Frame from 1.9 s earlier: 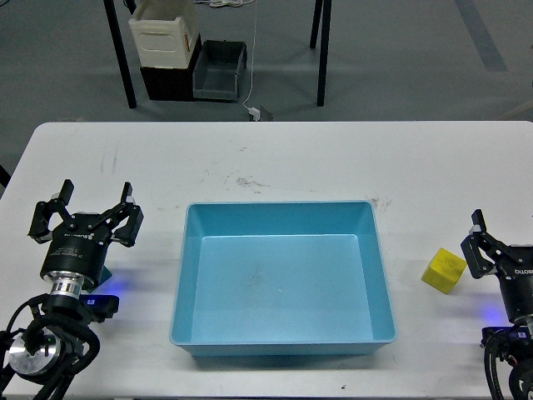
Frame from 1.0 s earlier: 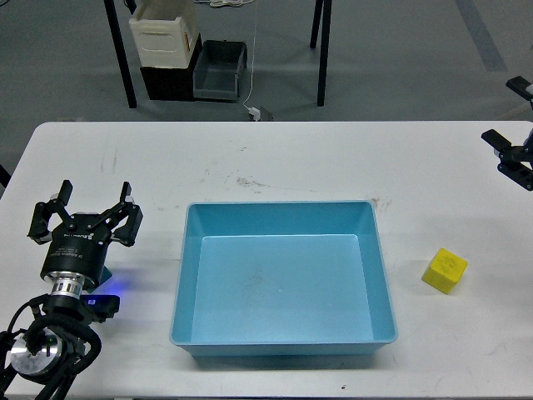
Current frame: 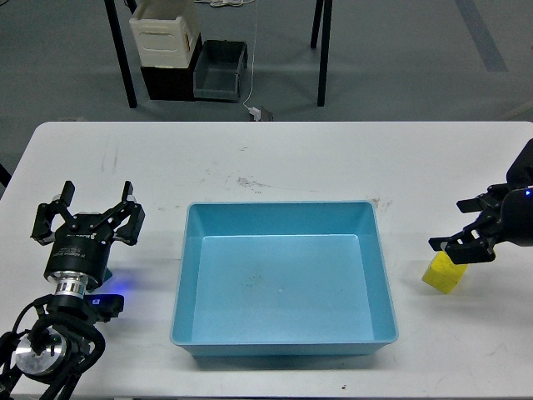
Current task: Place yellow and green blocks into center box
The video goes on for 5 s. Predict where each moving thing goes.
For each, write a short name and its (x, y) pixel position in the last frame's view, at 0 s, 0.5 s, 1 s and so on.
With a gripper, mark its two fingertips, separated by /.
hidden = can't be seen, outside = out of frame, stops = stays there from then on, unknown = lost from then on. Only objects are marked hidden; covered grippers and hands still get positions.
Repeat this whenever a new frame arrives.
yellow block: (445, 270) (445, 270) (445, 270) (446, 264) (433, 209) (313, 190) (303, 250) (304, 277) stops
robot's left gripper: (78, 183)/(132, 184) (75, 183)/(129, 184) (72, 187)/(126, 187) (71, 186)/(125, 186) (71, 186)/(125, 185) (71, 185)/(124, 184) (63, 183)/(117, 181) (58, 179)/(113, 177) (50, 168)/(105, 170) (4, 109)/(64, 134) outside
robot's right gripper: (445, 255)/(470, 221) (451, 277)/(473, 241) (443, 292)/(462, 257) (425, 273)/(431, 260) (413, 190)/(419, 180) (290, 207)/(293, 193) (286, 272)/(287, 257) (290, 293)/(296, 249) (268, 225)/(284, 184) (216, 135)/(245, 120) (383, 72)/(374, 110)

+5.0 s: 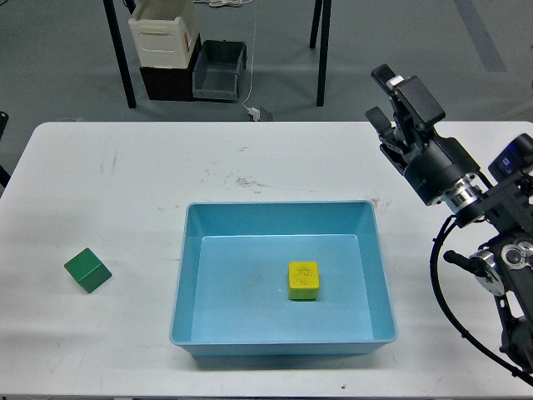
green block: (88, 270) (88, 270) (88, 270) (88, 270) (88, 270) (89, 270) (121, 222) (162, 151) (252, 215) (245, 245) (240, 264)
robot's left gripper: outside (49, 70)/(52, 97) (101, 187)/(68, 170) (101, 261)/(74, 230) (93, 269)/(66, 237) (103, 273)/(86, 253) (102, 238)/(89, 226) (185, 133)/(172, 120) (269, 224)/(265, 202) (254, 258)/(252, 234) (250, 282)/(246, 239)
robot's right gripper: (397, 82)/(384, 120) (501, 149)/(459, 184) (518, 171)/(471, 203) (521, 172)/(474, 205) (521, 172)/(475, 205) (522, 174)/(476, 207) (522, 179)/(476, 211) (521, 181)/(475, 213) stops

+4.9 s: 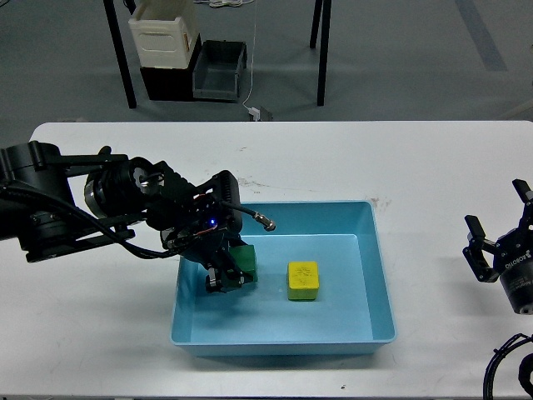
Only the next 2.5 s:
green block: (240, 264) (240, 267) (251, 278) stops
robot's left gripper: (251, 279)/(246, 237) (253, 273)/(250, 251) (270, 281)/(260, 236) (290, 121)/(282, 144) (135, 110)/(184, 143) (66, 151)/(122, 158)
robot's right gripper: (518, 182)/(473, 214) (518, 182)/(472, 214) (515, 183)/(470, 215) (508, 166)/(459, 198) outside/(473, 172) (531, 186)/(469, 192)

